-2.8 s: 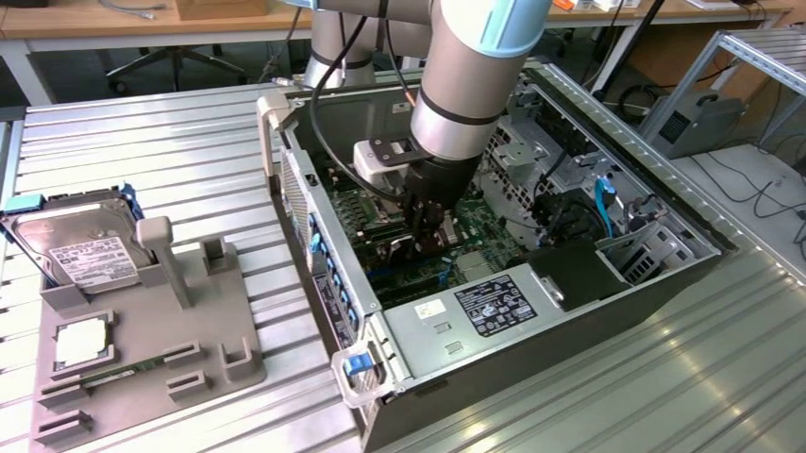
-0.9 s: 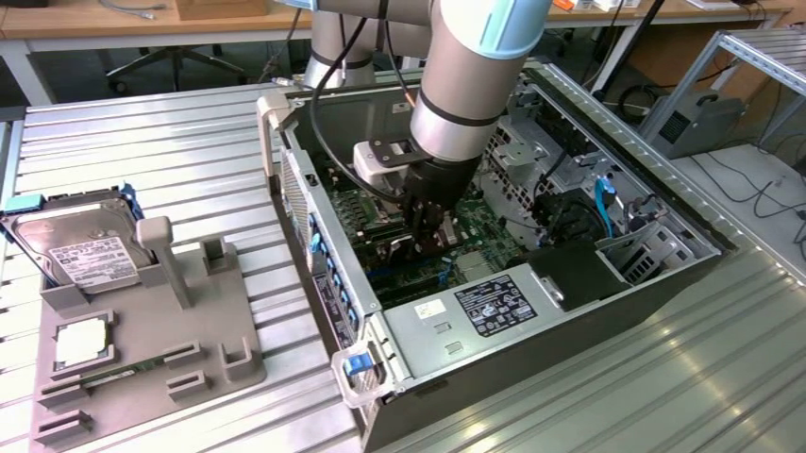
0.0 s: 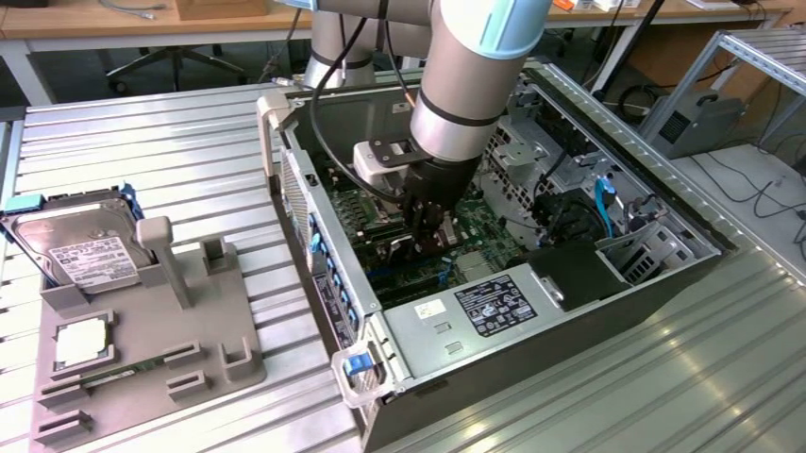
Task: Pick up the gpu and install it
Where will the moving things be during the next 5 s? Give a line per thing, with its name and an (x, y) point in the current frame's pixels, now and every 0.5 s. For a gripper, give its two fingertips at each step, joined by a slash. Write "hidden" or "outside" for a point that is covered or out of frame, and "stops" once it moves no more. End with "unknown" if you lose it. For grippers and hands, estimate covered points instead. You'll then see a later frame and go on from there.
gripper: (406, 243)/(412, 254) (406, 243)/(412, 254) (405, 241)/(413, 255) (403, 234)/(416, 261) (401, 229)/(419, 263) (402, 225)/(420, 259) stops

